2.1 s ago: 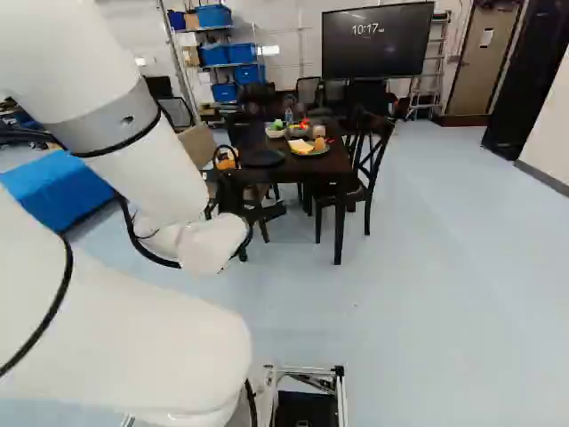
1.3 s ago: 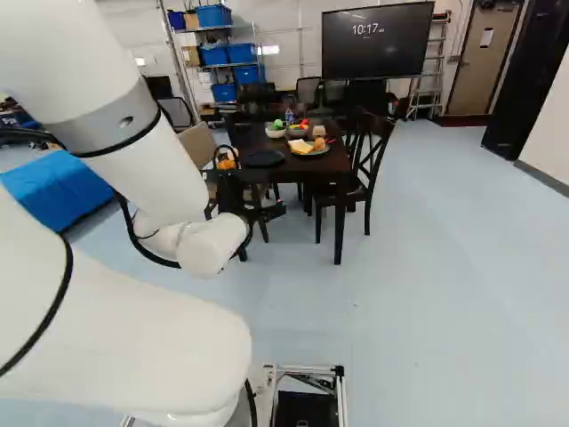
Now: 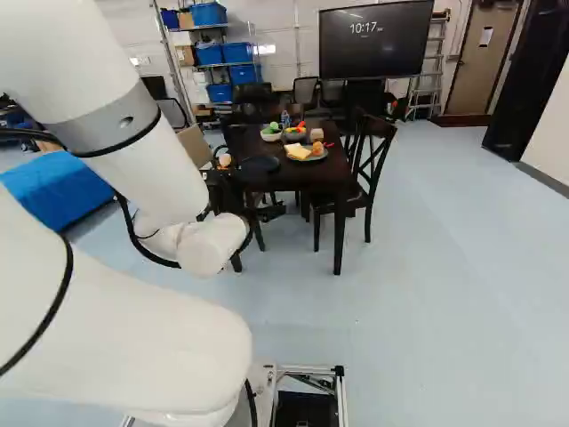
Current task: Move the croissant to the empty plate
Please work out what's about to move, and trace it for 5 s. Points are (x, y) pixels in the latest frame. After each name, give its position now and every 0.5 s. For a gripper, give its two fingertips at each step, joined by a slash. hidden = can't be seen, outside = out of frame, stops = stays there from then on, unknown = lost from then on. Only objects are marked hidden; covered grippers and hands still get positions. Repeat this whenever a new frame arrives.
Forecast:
golden-brown croissant: (218, 171) (216, 178) (218, 185) (223, 195) (222, 203) (221, 207) (220, 207) (220, 207) hidden hidden (220, 207)
black gripper with orange fingertips: (281, 204)/(268, 175) (281, 204)/(268, 175) (281, 204)/(268, 175) (281, 204)/(268, 175) (281, 204)/(268, 175) (281, 203)/(268, 175) (280, 198)/(266, 172) (277, 194)/(261, 166) (272, 195)/(254, 162) (266, 194)/(248, 160) (259, 192)/(234, 163)

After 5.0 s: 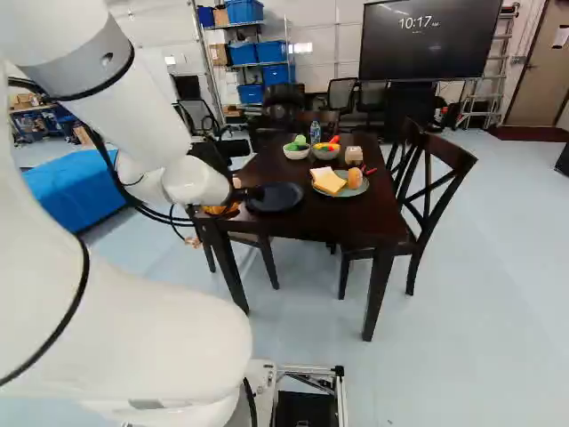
black gripper with orange fingertips: (259, 192)/(234, 163) (251, 191)/(217, 180) (248, 192)/(206, 191) (244, 192)/(199, 197) (241, 190)/(194, 197) (238, 188)/(191, 197) (238, 186)/(195, 197) (238, 185)/(197, 197) (238, 183)/(200, 200) (234, 183)/(201, 203) (228, 184)/(201, 205)

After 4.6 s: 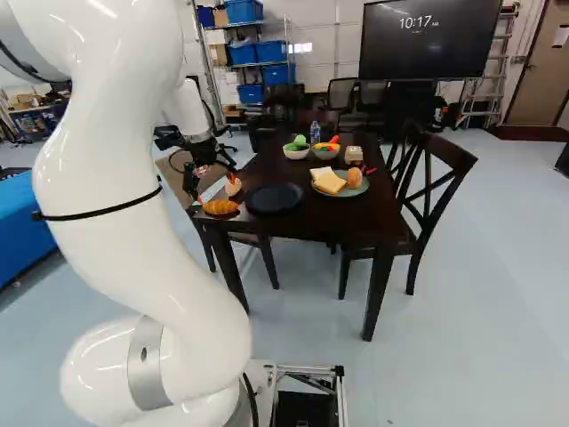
black gripper with orange fingertips: (233, 183)/(202, 204) (226, 184)/(201, 205) (220, 185)/(199, 206) (221, 185)/(201, 205) (224, 187)/(204, 208) (227, 190)/(207, 211) (228, 193)/(208, 214) (229, 196)/(210, 216) (227, 198)/(213, 216) stops

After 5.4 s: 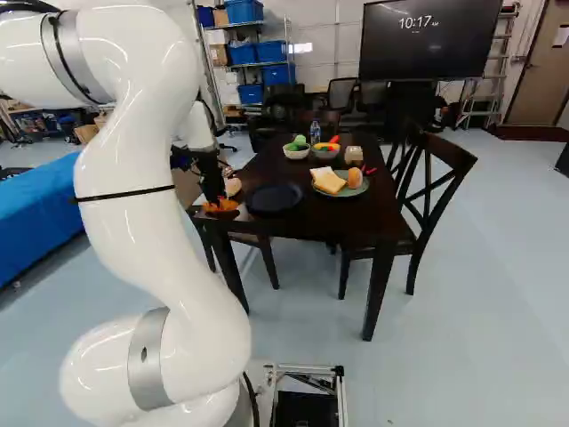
golden-brown croissant: (220, 206) (221, 201) (222, 196) (232, 186) (245, 182) (257, 181) (266, 181) (272, 188) (275, 193) stops
black gripper with orange fingertips: (225, 200)/(216, 212) (225, 195)/(217, 206) (225, 189)/(218, 201) (236, 180)/(228, 191) (248, 176)/(241, 187) (259, 175)/(253, 186) (269, 176)/(262, 186) (274, 183)/(268, 194) (280, 186)/(268, 198) (284, 184)/(264, 198) (285, 177)/(261, 192)

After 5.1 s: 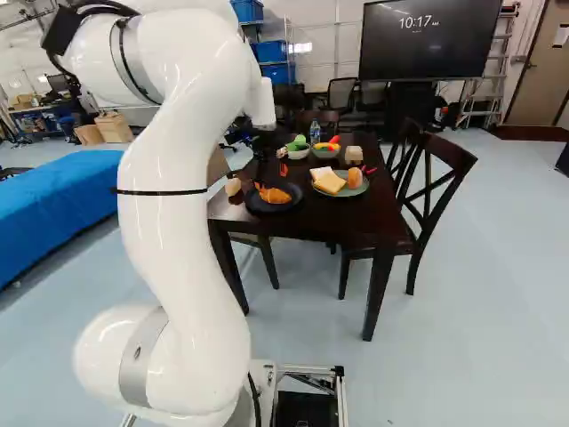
black gripper with orange fingertips: (284, 175)/(260, 190) (283, 170)/(259, 186) (281, 165)/(258, 182) (281, 164)/(257, 182) (281, 163)/(256, 182) (282, 164)/(256, 183) (283, 168)/(256, 188) (285, 172)/(254, 193) (285, 177)/(251, 197) (285, 182)/(250, 190) (287, 190)/(257, 176)

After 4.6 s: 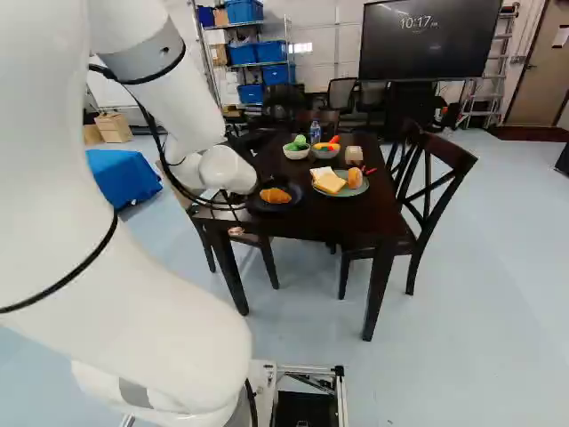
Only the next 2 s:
black gripper with orange fingertips: (285, 184)/(251, 186) (288, 192)/(258, 174) (287, 198)/(265, 168) (283, 202)/(267, 173) (282, 204)/(268, 175)

